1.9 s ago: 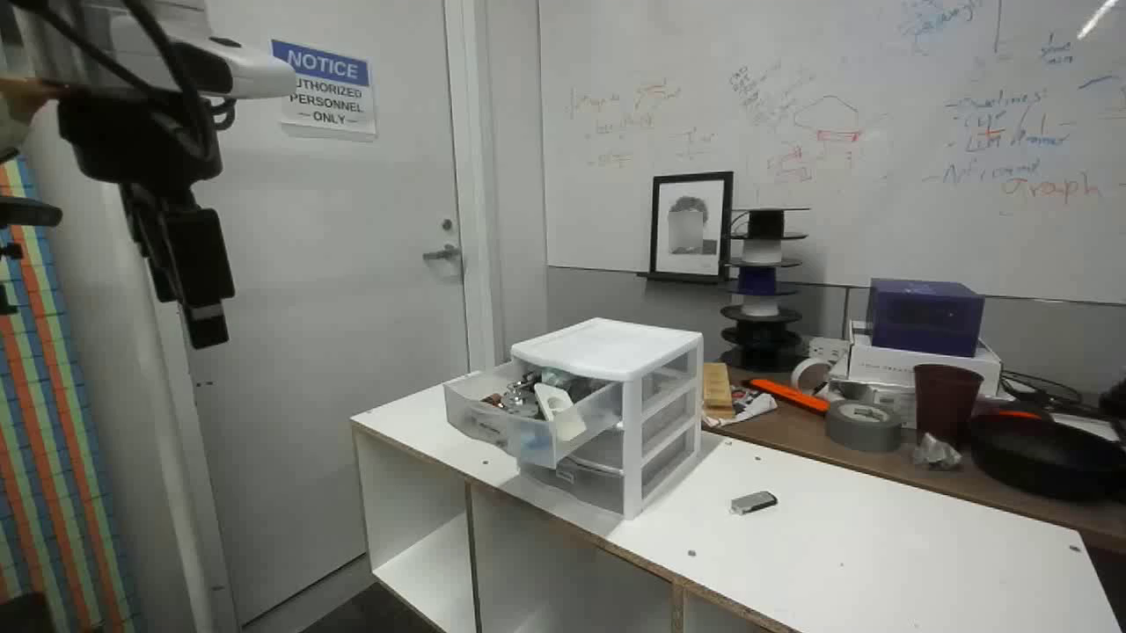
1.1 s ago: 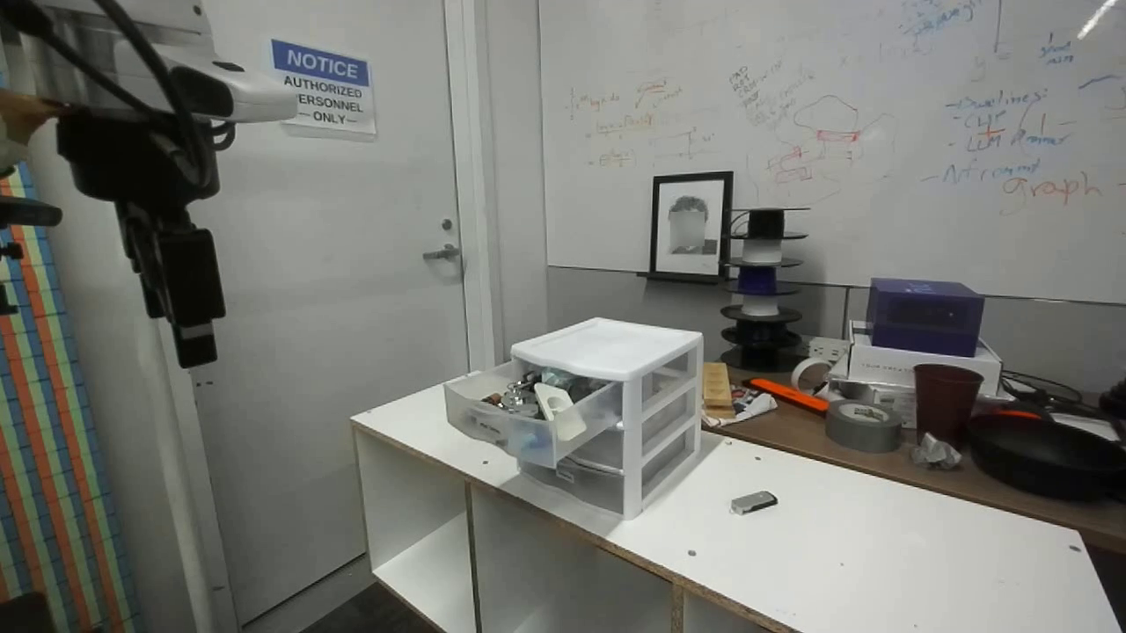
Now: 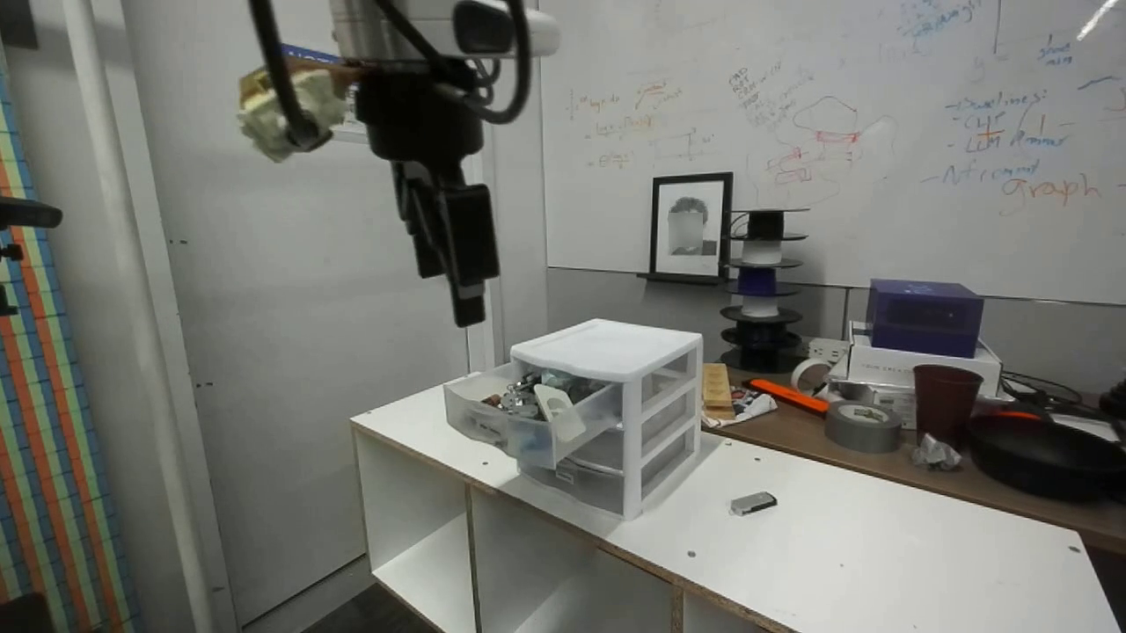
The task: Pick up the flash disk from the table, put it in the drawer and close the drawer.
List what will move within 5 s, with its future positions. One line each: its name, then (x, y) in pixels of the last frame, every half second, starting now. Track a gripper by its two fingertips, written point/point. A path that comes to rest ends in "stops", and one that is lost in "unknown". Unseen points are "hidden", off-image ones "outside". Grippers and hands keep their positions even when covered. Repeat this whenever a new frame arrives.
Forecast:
gripper: (469, 321)/(432, 278) (660, 359)/(612, 311) (738, 434)/(683, 385) (753, 492)/(702, 444) (808, 503)/(753, 452) (800, 531)/(751, 473) (752, 478)/(712, 431) (753, 505)/(711, 454) (773, 531)/(729, 485) (749, 510)/(733, 494) (752, 514)/(740, 503)

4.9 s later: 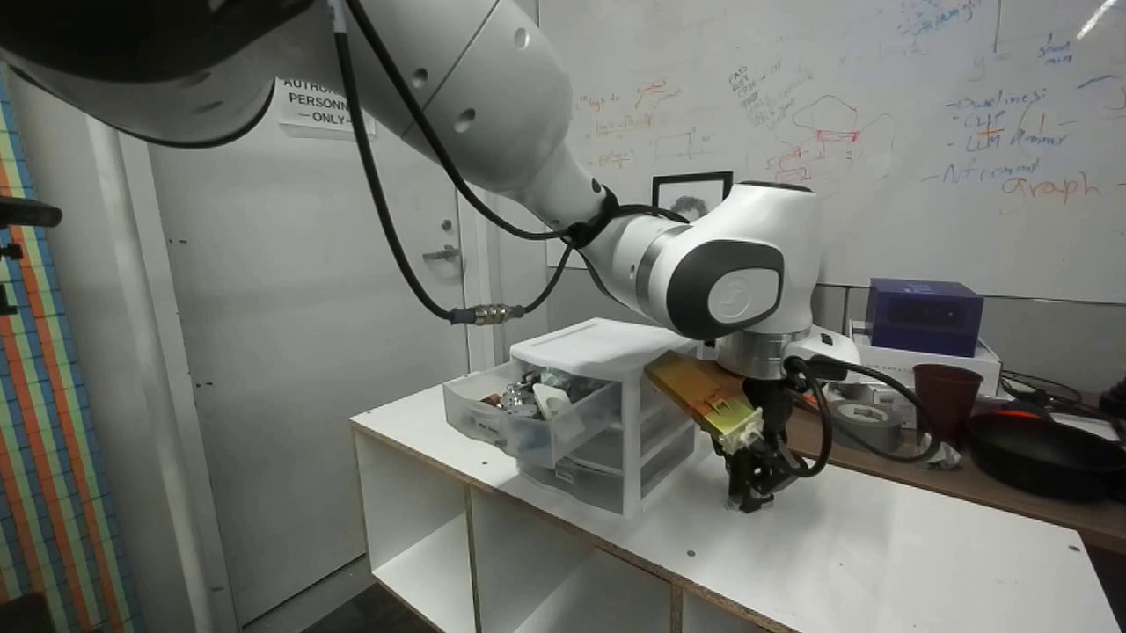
black and silver flash disk: (751, 501) (760, 506) (658, 438) (559, 367) (505, 356) (491, 383) (491, 393) (491, 403) (491, 403) (491, 403) hidden
gripper: (749, 510)/(738, 499) (760, 519)/(747, 507) (660, 451)/(648, 441) (560, 370)/(546, 367) (507, 348)/(492, 346) (490, 402)/(476, 397) (510, 386)/(465, 368) (475, 351)/(414, 328) (437, 353)/(378, 329) (424, 421)/(373, 394) (441, 445)/(423, 435)

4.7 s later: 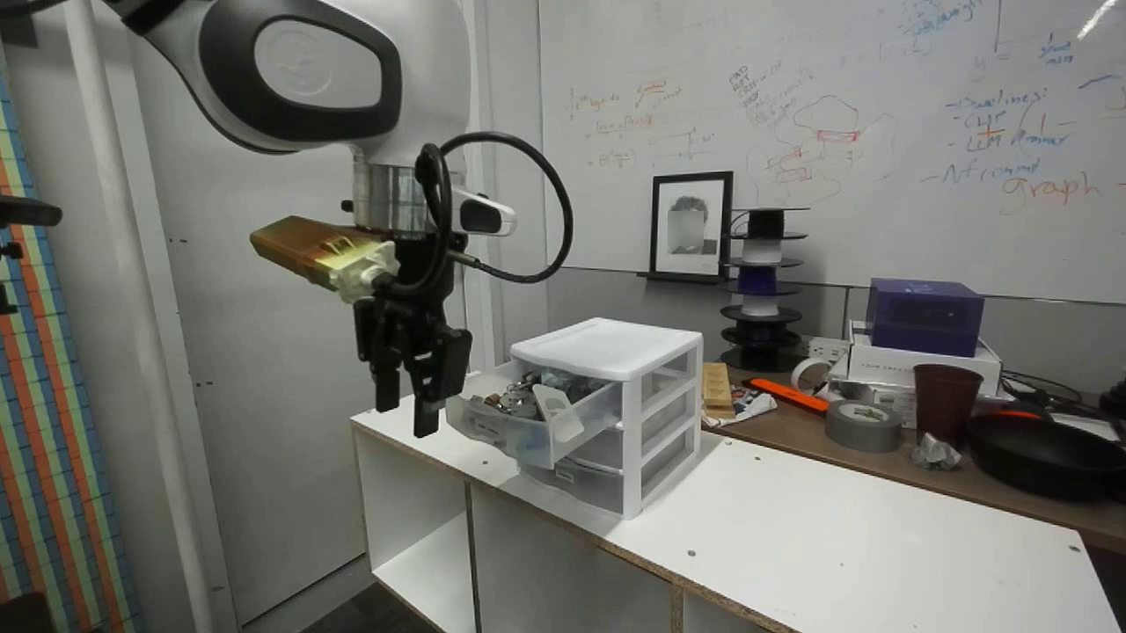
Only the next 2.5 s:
translucent plastic drawer: (537, 410) (557, 400) (577, 390) (594, 381) stops
gripper: (426, 433)/(387, 410) (453, 445)/(446, 441) (500, 433)/(500, 432) (548, 412)/(548, 411) (556, 414)/(549, 409) (493, 411)/(454, 390)

